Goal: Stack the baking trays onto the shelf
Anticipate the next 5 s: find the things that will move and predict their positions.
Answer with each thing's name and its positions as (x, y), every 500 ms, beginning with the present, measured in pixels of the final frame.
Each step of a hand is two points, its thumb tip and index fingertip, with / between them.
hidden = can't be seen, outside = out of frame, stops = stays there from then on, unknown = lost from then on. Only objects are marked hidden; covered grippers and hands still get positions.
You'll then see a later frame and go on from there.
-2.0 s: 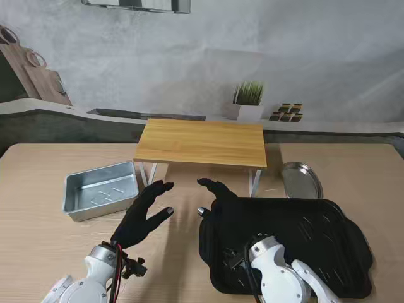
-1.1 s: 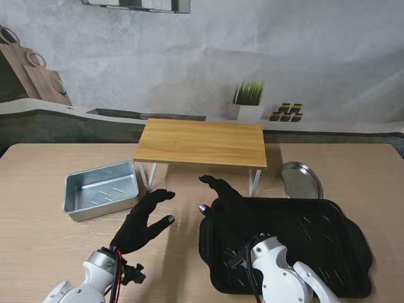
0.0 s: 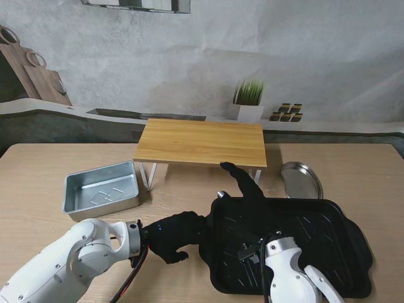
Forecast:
large black baking tray: (285, 246) (285, 246) (284, 246) (272, 244) (255, 241) (236, 239) (217, 237) (209, 237) (204, 236) stops
left hand: (187, 256)/(209, 227) (195, 256)/(215, 229) (201, 249)/(217, 230) (192, 246)/(206, 228) (175, 245)/(189, 225) (156, 243)/(172, 223) (137, 240)/(155, 221) (129, 242)/(146, 222) (124, 244)/(141, 222) (123, 251)/(138, 220) (121, 243)/(135, 214)

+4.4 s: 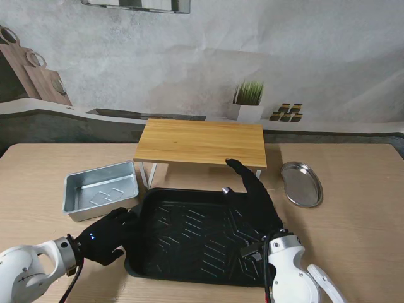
rectangular silver pan: (102, 191) (102, 191) (102, 191) (102, 191) (101, 191) (101, 190) (90, 193) (86, 201) (120, 222) (164, 225) (183, 225)
left hand: (123, 252)/(139, 222) (121, 244)/(136, 215) (120, 237)/(132, 209) (109, 221)/(116, 195) (104, 211)/(110, 189) (99, 211)/(108, 197) (87, 216)/(96, 204) (83, 224)/(92, 214) (116, 244)/(124, 234) (159, 248)/(168, 237) (180, 247)/(190, 237)
right hand: (224, 189)/(225, 160) (224, 189)/(226, 161) (224, 189)/(226, 161) (224, 189)/(226, 161) (224, 189)/(226, 161) (226, 189)/(228, 160) (226, 189)/(229, 160) (227, 189)/(229, 160) (228, 190)/(230, 160) (230, 190)/(233, 159) (232, 189)/(235, 158)

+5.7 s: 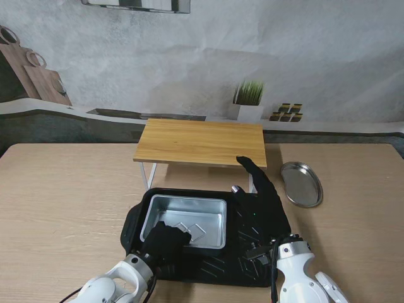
kidney-shaped steel tray: (302, 184) (302, 184) (302, 184) (302, 184) (302, 184) (302, 184) (302, 184) (302, 184) (301, 187) (300, 192) (298, 196)
left hand: (181, 248)/(191, 237) (178, 252)/(193, 235) (174, 247)/(188, 219) (164, 231)/(168, 200) (151, 220)/(150, 190) (151, 219)/(152, 189) (150, 218)/(151, 188) (147, 220)/(147, 189) (145, 220)/(145, 190) stops
right hand: (233, 187)/(236, 158) (233, 187)/(237, 157) (232, 187)/(236, 157) (237, 191)/(239, 164) (254, 194)/(254, 172) (294, 189)/(295, 173) (309, 192)/(312, 179) (311, 199)/(318, 184) (311, 201)/(321, 185) (313, 202)/(321, 189) (313, 202)/(321, 191)

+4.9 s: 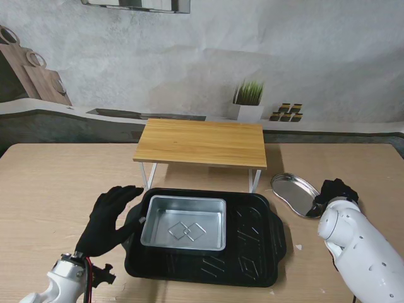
kidney-shaped steel tray: (299, 196) (297, 196) (296, 198) (316, 212) (308, 209) (311, 211) (321, 214) (323, 213) (316, 208) (295, 207) (244, 208)
right hand: (314, 203)/(322, 191) (309, 199)/(314, 187) (310, 196)/(312, 187) (313, 199)/(313, 189) (316, 199)/(314, 190) (320, 200)/(318, 189) (325, 199)/(323, 189) (326, 195)/(325, 186) (321, 189)/(320, 179) (301, 185)/(299, 175) (248, 185)/(246, 175)

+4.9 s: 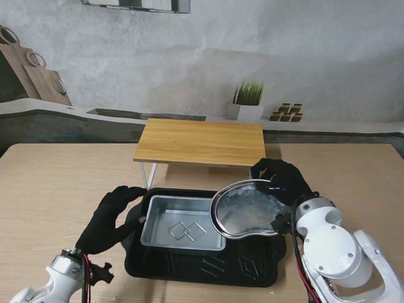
kidney-shaped steel tray: (251, 208) (213, 207) (191, 213) (186, 221) (185, 225) (185, 230) stops
left hand: (145, 219)/(147, 190) (143, 218)/(145, 189) (140, 217)/(142, 189) (139, 216)/(140, 188) (138, 216)/(140, 187) (138, 216)/(140, 187) (138, 216)/(140, 188) (140, 217)/(142, 192) (136, 216)/(135, 194) (134, 214)/(127, 194) (134, 214)/(123, 196)
right hand: (255, 185)/(252, 175) (217, 186)/(215, 176) (195, 193)/(193, 184) (188, 203)/(184, 194) (187, 209)/(185, 196) (186, 208)/(187, 188) (190, 206)/(193, 183) (224, 212)/(228, 187) (262, 215)/(262, 200) (278, 233)/(279, 212) (281, 239)/(282, 218)

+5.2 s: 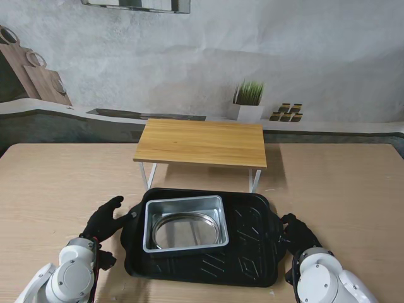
left hand: (135, 214)/(123, 198) (133, 220)/(122, 206) (137, 222)/(127, 213) (139, 226)/(129, 218) (137, 226)/(128, 218) (134, 229)/(126, 220) (134, 228)/(126, 218) (134, 227)/(126, 217) (134, 227)/(127, 217) (136, 226)/(127, 216) (136, 223)/(127, 213)
right hand: (280, 239)/(281, 220) (282, 249)/(284, 232) (280, 251)/(283, 236) (280, 253)/(282, 237) (279, 250)/(281, 234) (280, 249)/(281, 235) (281, 247)/(283, 233) (280, 245)/(282, 232) (280, 244)/(282, 231) (280, 242)/(283, 229) (282, 240)/(285, 229)

